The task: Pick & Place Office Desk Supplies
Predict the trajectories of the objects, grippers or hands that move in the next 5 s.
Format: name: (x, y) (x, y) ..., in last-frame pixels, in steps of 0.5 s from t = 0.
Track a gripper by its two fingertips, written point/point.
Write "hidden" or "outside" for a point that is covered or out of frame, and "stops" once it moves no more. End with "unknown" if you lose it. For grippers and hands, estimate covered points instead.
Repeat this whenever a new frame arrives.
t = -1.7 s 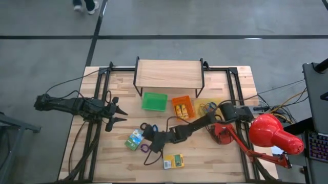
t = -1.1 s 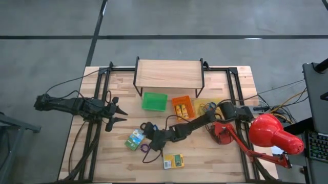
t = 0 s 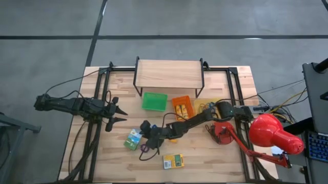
green and blue battery pack: (134, 139) (133, 139) (133, 139) (133, 139) (133, 139) (133, 140) (134, 140) (139, 139) (145, 139) (154, 140) (157, 141)
robot's right gripper: (143, 134)/(140, 132) (144, 132)/(142, 130) (145, 132)/(142, 129) (144, 133)/(142, 130) (143, 134)/(142, 133) (143, 135)/(142, 134) (144, 136)/(144, 136) (146, 137)/(146, 137) (155, 140)/(155, 140) (164, 143)/(164, 143) (167, 142)/(167, 142)

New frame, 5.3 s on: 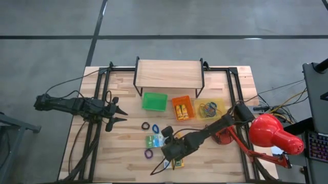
robot's right gripper: (165, 142)/(165, 142) (167, 143)/(167, 143) (168, 142)/(168, 141) (168, 144)/(167, 139) (169, 147)/(168, 140) (167, 145)/(168, 138) (164, 146)/(167, 140) (168, 141)/(170, 137) (168, 139)/(170, 136) (165, 139)/(168, 137) (163, 141)/(166, 138)

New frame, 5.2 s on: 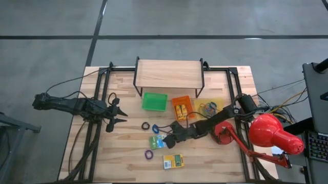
green and blue battery pack: (159, 142) (159, 142) (159, 142) (159, 142) (159, 141) (163, 136) (168, 130) (176, 123) (182, 112) (184, 103) (184, 100)
robot's right gripper: (163, 141)/(166, 138) (164, 140)/(166, 139) (165, 140)/(166, 139) (165, 139)/(165, 139) (164, 137)/(164, 137) (164, 134)/(164, 134) (169, 126)/(169, 126) (177, 118)/(177, 118) (183, 109)/(183, 109) (183, 99)/(183, 99) (182, 97)/(182, 97)

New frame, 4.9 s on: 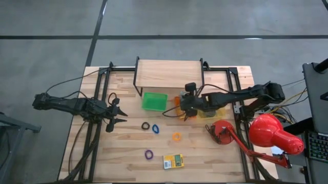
green and blue battery pack: (184, 100) (183, 100) (181, 100) (182, 102) (182, 103) (183, 104) (185, 106) stops
robot's right gripper: (182, 97)/(182, 97) (180, 97)/(180, 97) (178, 97)/(178, 97) (180, 98)/(180, 98) (179, 99)/(179, 99) (179, 102)/(179, 102) (182, 109)/(182, 109) (182, 110)/(182, 109) (179, 111)/(179, 107) (174, 118)/(174, 115) (175, 130)/(176, 127)

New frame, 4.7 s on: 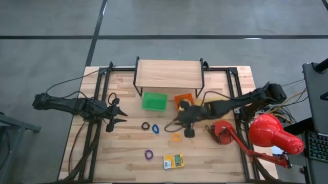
robot's right gripper: (174, 124)/(174, 121) (176, 140)/(176, 136) (171, 154)/(171, 149) (168, 160)/(168, 156) (170, 159)/(169, 156) (172, 157)/(171, 155) (172, 157)/(171, 154) (172, 157)/(171, 155) (172, 157)/(171, 155) (172, 158)/(172, 155) (173, 161)/(173, 159)

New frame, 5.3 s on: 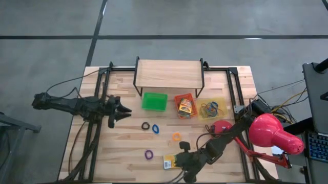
robot's left gripper: (132, 112)/(131, 116) (132, 110)/(131, 113) (134, 122)/(133, 124) (138, 141)/(136, 144) (147, 147)/(147, 147) (156, 153)/(156, 154) (160, 150)/(160, 150) (160, 149)/(160, 150) (158, 153)/(158, 154) (162, 159)/(162, 159) (166, 160)/(165, 160)
robot's right gripper: (176, 166)/(175, 164) (177, 165)/(177, 163) (177, 165)/(177, 163) (177, 164)/(177, 162) (178, 162)/(178, 160) (183, 161)/(183, 159) (183, 160)/(184, 159) (182, 163)/(184, 157) (182, 164)/(185, 156) stops

